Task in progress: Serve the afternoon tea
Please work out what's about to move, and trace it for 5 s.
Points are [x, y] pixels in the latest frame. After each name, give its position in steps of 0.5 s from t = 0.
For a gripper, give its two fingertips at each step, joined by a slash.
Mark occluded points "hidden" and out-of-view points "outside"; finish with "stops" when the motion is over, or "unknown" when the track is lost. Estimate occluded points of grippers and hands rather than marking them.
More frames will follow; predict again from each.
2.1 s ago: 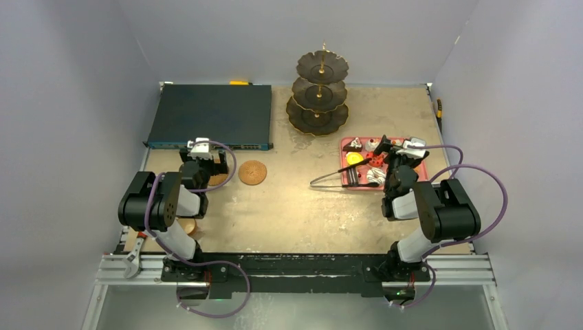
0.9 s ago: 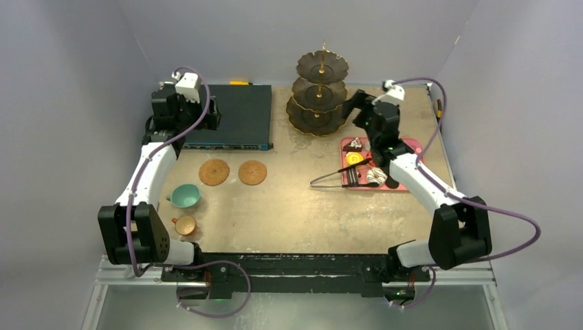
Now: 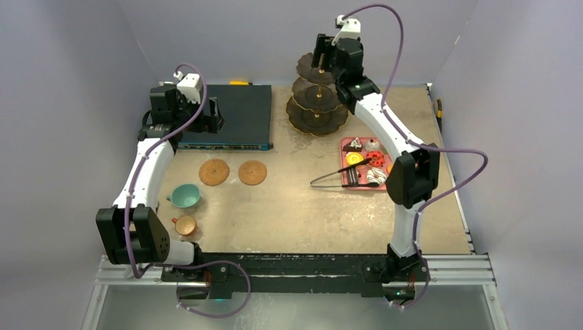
three-tier cake stand: [319, 96] [319, 96] [317, 96] [313, 101] [309, 107] [306, 110] stops
yellow cake: [354, 159] [354, 159] [354, 159] [354, 159] [354, 159] [354, 159] hidden hidden hidden hidden [347, 149]
robot's left gripper: [200, 117]/[224, 121] [199, 117]/[224, 121] [200, 119]/[224, 122] [200, 118]/[224, 122] [200, 118]/[225, 122] [201, 124]/[226, 129] [201, 127]/[225, 134] [207, 132]/[229, 142] [209, 134]/[229, 145] [210, 138]/[229, 150] [213, 140]/[230, 154]
robot's right gripper: [316, 50]/[338, 51] [320, 54]/[326, 54] [319, 53]/[320, 53] [309, 69]/[309, 68] [305, 73]/[329, 72] [330, 123]/[355, 129] [331, 169]/[347, 174] [327, 164]/[341, 169] [333, 166]/[340, 169] [341, 169]/[341, 169] [331, 177]/[331, 177]

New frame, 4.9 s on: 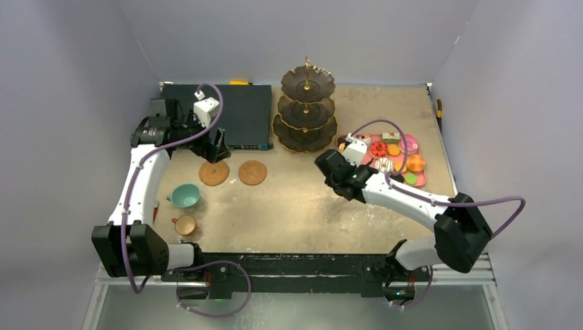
black-tipped metal tongs: hidden [285, 173] [260, 179] [255, 179] [253, 178] [254, 175] [262, 176] [267, 166] [269, 160] stops
pink tray of pastries: [382, 160] [382, 160] [382, 160] [382, 160] [382, 160] [382, 160] [382, 160] [382, 160] [382, 160] [381, 161] [369, 171]
pink donut: [408, 144] [408, 144] [408, 144] [408, 144] [408, 144] [408, 144] [408, 144] [408, 144] [408, 144] [407, 145] [395, 155]
robot's left gripper: [212, 140]/[230, 154] [225, 144]/[234, 166] [239, 160]/[241, 189] [248, 182]/[247, 185] [243, 179]/[242, 186] [242, 183]/[242, 185] [245, 182]/[245, 184] [249, 174]/[249, 176] [250, 168]/[250, 170] stops
robot's right gripper: [335, 176]/[335, 176] [277, 177]/[277, 177] [258, 191]/[258, 191] [256, 193]/[256, 193] [259, 191]/[259, 191] [263, 187]/[263, 187] [293, 136]/[314, 119] [330, 163]/[346, 163] [330, 167]/[341, 168] [338, 170]/[341, 170] [326, 180]/[326, 180]

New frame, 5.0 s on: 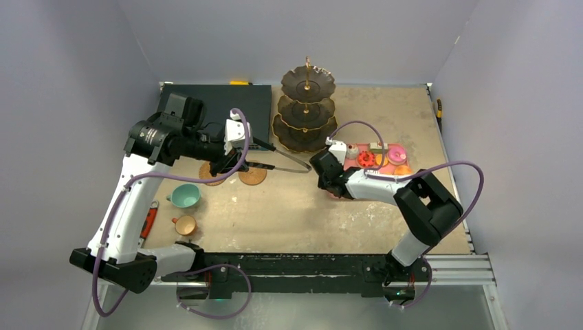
black-tipped metal tongs: [268, 159] [261, 167] [255, 139] [249, 111] [245, 93] [246, 93] [247, 97] [248, 100] [250, 101] [250, 103] [252, 106]
pink tray of pastries: [370, 170] [351, 180] [344, 180] [338, 181] [315, 181] [305, 179] stops
pink donut: [396, 154] [380, 163] [372, 161] [364, 160] [340, 159] [333, 159] hidden hidden [332, 159] [333, 159] [335, 163]
robot's left gripper: [249, 166]/[249, 168] [244, 172]/[244, 174] [230, 165]/[231, 167] [228, 128]/[229, 130] [231, 106]/[232, 108] [233, 109]/[234, 111] [233, 115]/[234, 117] [235, 117]/[236, 119] stops
robot's right gripper: [325, 180]/[326, 180] [305, 190]/[306, 190] [293, 192]/[294, 192] [295, 196]/[295, 196] [268, 196]/[268, 196] [264, 192]/[264, 191] [257, 188]/[272, 187] [332, 157]/[337, 159] [344, 166]/[346, 166] [344, 169]/[345, 169] [346, 176]/[350, 178]

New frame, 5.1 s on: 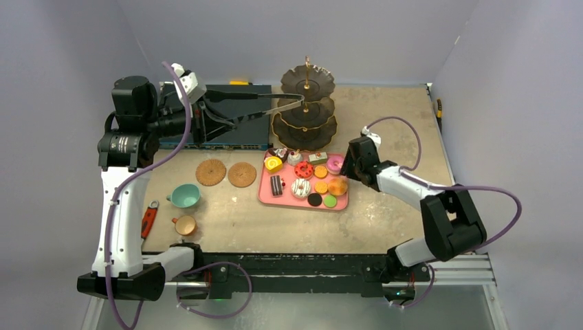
black-tipped metal tongs: [252, 107] [265, 128] [275, 129] [278, 126] [281, 123] stops
robot's left gripper: [236, 123]/[237, 124] [244, 142]/[244, 143] [249, 144]/[249, 146] [262, 134]/[262, 135] [262, 135]/[262, 137] [261, 135]/[261, 137] [259, 136]/[259, 137] stops
robot's right gripper: [343, 169]/[353, 172] [318, 135]/[334, 122] [301, 151]/[305, 128] [287, 140]/[287, 113] [280, 139]/[279, 109] [273, 132]/[272, 108] [283, 128]/[280, 112] [283, 131]/[278, 115] [281, 131]/[275, 111] [276, 135]/[269, 109] [273, 131]/[268, 104]

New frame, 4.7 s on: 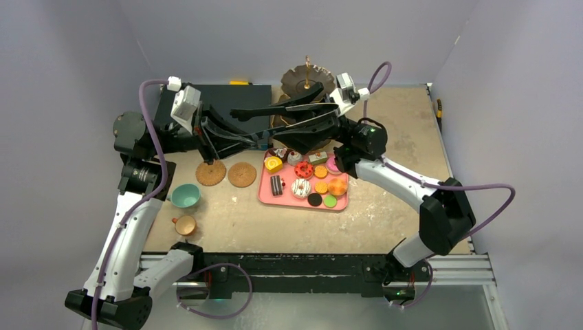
black-tipped metal tongs: [281, 121] [281, 120] [282, 119] [286, 120] [297, 133] [290, 155] [284, 160] [281, 161] [279, 162] [287, 156] [307, 144]
yellow cake: [273, 164] [273, 164] [273, 164] [273, 164] [273, 164] [273, 164] [273, 164] [271, 163] [271, 163] [279, 157] [298, 144]
robot's left gripper: [257, 139]/[257, 141] [257, 138]/[257, 140] [257, 136]/[257, 138] [254, 117]/[257, 148] [229, 92]/[251, 112] [217, 112]/[243, 125] [213, 113]/[240, 126] stops
robot's right gripper: [274, 134]/[268, 108] [273, 128]/[269, 105] [271, 124]/[269, 108] [274, 123]/[275, 111] [287, 131]/[295, 122] [283, 153]/[294, 144] [276, 155]/[288, 146] [271, 158]/[284, 149] [269, 158]/[278, 151] [272, 144]/[281, 137] [306, 135]/[317, 132]

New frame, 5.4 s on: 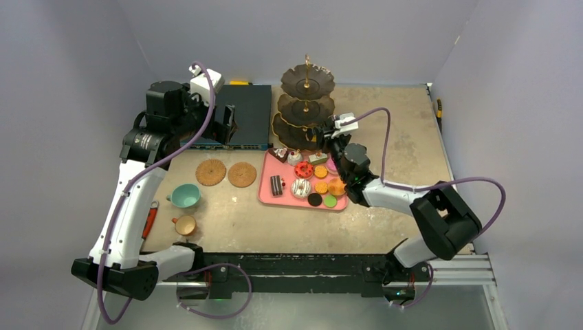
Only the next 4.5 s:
black-tipped metal tongs: [322, 135] [321, 136] [324, 137] [343, 141] [342, 156] [340, 159] [340, 156] [340, 144] [335, 137] [333, 133]
yellow cake: [312, 134] [308, 134] [303, 133] [295, 134] stops
pink donut: [335, 164] [335, 164] [335, 164] [335, 164] [335, 164] [335, 164] [332, 158] [329, 146] [323, 139] [316, 125]
robot's right gripper: [317, 126]/[328, 123] [319, 127]/[330, 125] [320, 129]/[337, 128] [337, 133]/[354, 134] [340, 149]/[357, 151] [336, 152]/[352, 154] [339, 152]/[349, 153] [336, 132]/[345, 134] [331, 129]/[339, 132] [327, 125]/[340, 129]

